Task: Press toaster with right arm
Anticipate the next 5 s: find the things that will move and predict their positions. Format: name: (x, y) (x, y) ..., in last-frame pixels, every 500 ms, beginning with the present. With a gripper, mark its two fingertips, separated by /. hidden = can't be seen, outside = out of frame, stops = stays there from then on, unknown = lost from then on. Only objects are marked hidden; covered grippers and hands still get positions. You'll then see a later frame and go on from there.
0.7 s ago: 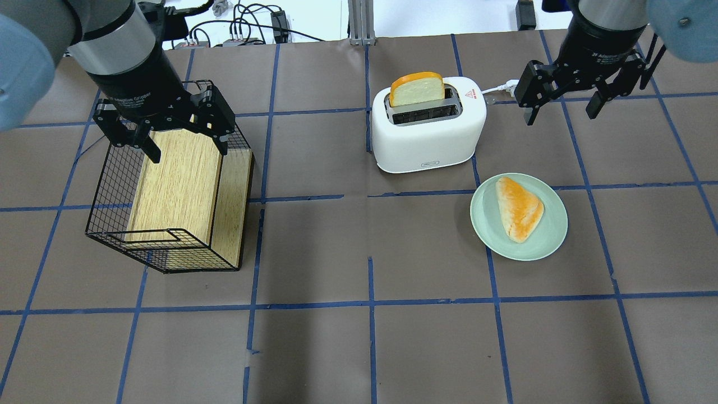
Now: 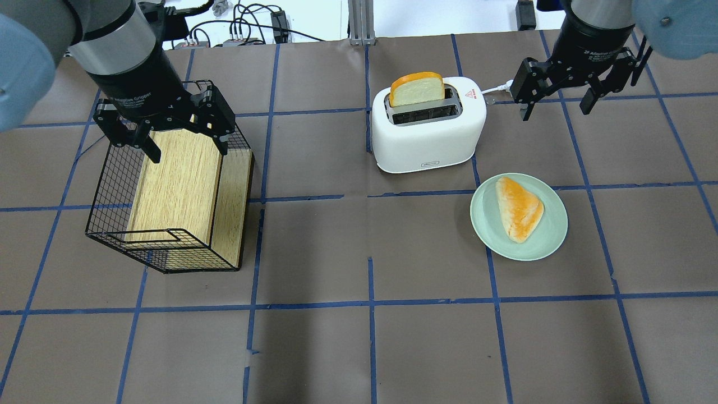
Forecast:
robot's right gripper: (526, 116)/(581, 111) (531, 115)/(589, 109) (538, 103)/(600, 97) (536, 88)/(597, 81) (517, 89)/(550, 88) (530, 84)/(530, 84) (505, 91)/(505, 91) (494, 97)/(494, 97) (492, 102)/(492, 102) (490, 107)/(491, 107) (489, 110)/(489, 110)

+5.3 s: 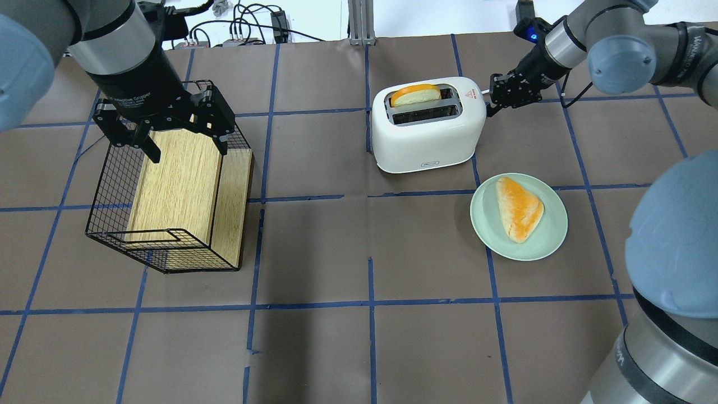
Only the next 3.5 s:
robot's right gripper: (488, 112)/(488, 112) (488, 114)/(488, 114) (487, 112)/(490, 113) (493, 89)/(518, 87) (504, 66)/(553, 52) (502, 99)/(555, 93) (511, 114)/(567, 108) (512, 113)/(568, 106)

